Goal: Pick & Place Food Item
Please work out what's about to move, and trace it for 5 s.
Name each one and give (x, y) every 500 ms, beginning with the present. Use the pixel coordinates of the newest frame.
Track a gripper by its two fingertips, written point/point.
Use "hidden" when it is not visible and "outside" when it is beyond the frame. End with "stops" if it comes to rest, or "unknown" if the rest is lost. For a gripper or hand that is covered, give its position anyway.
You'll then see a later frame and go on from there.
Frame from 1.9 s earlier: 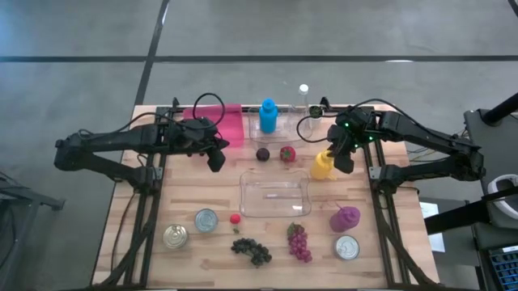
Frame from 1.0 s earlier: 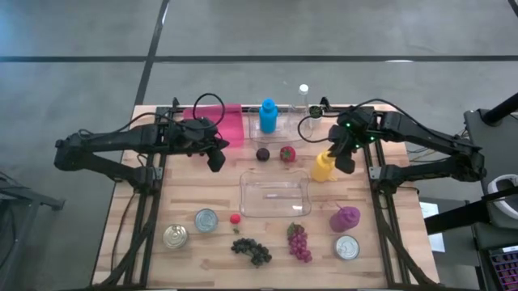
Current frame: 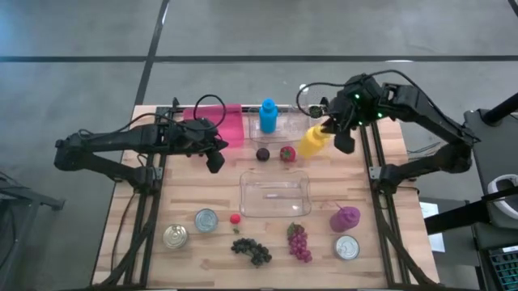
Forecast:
yellow squeeze bottle: (314, 141) (308, 135) (302, 130) (297, 126) (295, 129) (292, 131) stops
robot's left gripper: (228, 144)/(228, 144) (228, 144)/(228, 144) (228, 144)/(228, 144) (228, 144)/(228, 144) (228, 144)/(228, 144) (228, 144)/(228, 144) (228, 144)/(228, 144) (228, 144)/(228, 144) (228, 144)/(228, 144) (228, 144)/(228, 144) (229, 162)/(229, 162)
robot's right gripper: (321, 131)/(322, 128) (304, 116)/(305, 113) (297, 113)/(298, 110) (297, 116)/(298, 113) (295, 121)/(296, 118) (296, 123)/(296, 119) (295, 125)/(296, 117) (303, 117)/(305, 110) (319, 123)/(319, 118) (325, 128)/(325, 127) (326, 136)/(326, 136)

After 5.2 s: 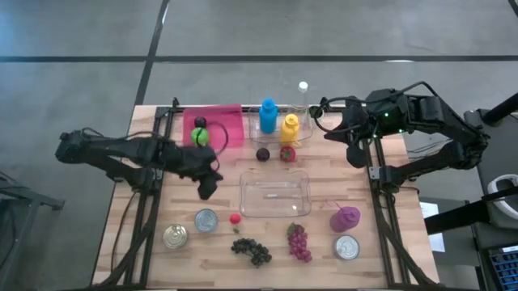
blue-silver tin can: (206, 221) (206, 221) (206, 221) (206, 221) (210, 217) (215, 196) stops
robot's left gripper: (223, 179)/(223, 179) (204, 206)/(204, 206) (204, 214)/(204, 215) (202, 212)/(203, 212) (206, 207)/(206, 207) (210, 187)/(210, 187) (203, 185)/(203, 185) (204, 188)/(204, 188) stops

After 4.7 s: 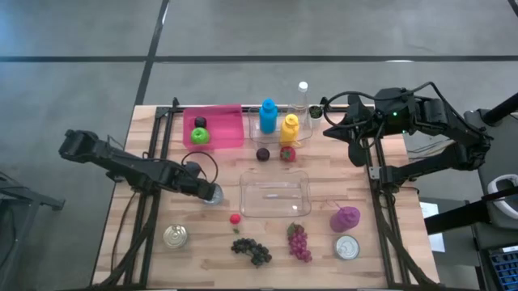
blue-silver tin can: (212, 194) (213, 193) (213, 193) (212, 192) (213, 190) (216, 187) (216, 187) (216, 187) (216, 187) (213, 186) (209, 184)

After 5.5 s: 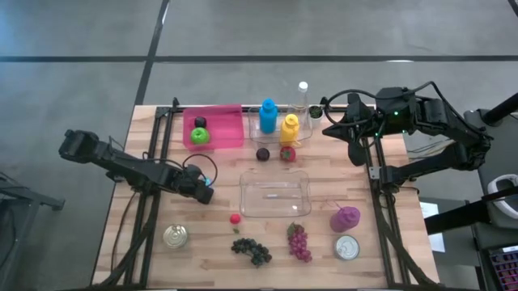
robot's left gripper: (201, 191)/(201, 191) (202, 195)/(202, 196) (203, 202)/(203, 202) (198, 200)/(198, 200) (190, 189)/(190, 189) (188, 172)/(188, 172) (193, 179)/(193, 179) (190, 181)/(195, 181) (192, 176)/(195, 186) (196, 176)/(193, 187) (196, 175)/(194, 185)

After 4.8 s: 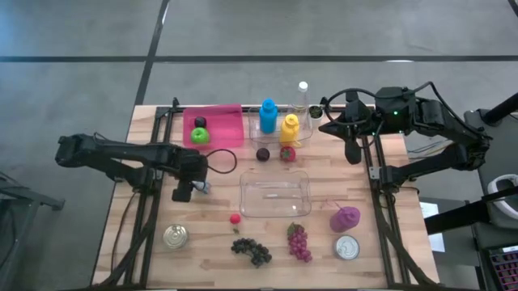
blue-silver tin can: (200, 186) (201, 185) (202, 184) (202, 184) (204, 183) (207, 182) (219, 182) (236, 183) (254, 185) (262, 191) (264, 199)
robot's left gripper: (196, 176)/(194, 186) (196, 175)/(195, 186) (197, 177)/(195, 186) (196, 177)/(195, 186) (196, 177)/(195, 186) (199, 177)/(198, 184) (208, 170)/(209, 177) (234, 161)/(235, 169) (249, 176)/(249, 183) (255, 189)/(254, 196) (254, 195)/(253, 202)

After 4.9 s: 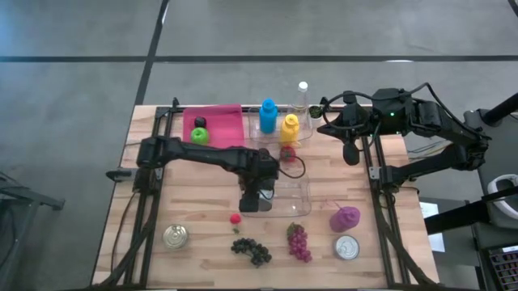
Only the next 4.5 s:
robot's left gripper: (254, 195)/(254, 202) (253, 197)/(253, 205) (253, 194)/(253, 207) (249, 183)/(249, 197) (236, 159)/(240, 174) (232, 154)/(235, 170) (230, 152)/(233, 169) (215, 149)/(218, 167) (210, 144)/(213, 162) (210, 144)/(213, 162)
robot's right gripper: (318, 131)/(318, 131) (318, 131)/(318, 131) (318, 131)/(318, 131) (318, 131)/(318, 131) (318, 131)/(318, 131) (311, 152)/(311, 152) (301, 171)/(300, 171) (294, 178)/(294, 178) (290, 185)/(290, 185) (286, 198)/(286, 198)

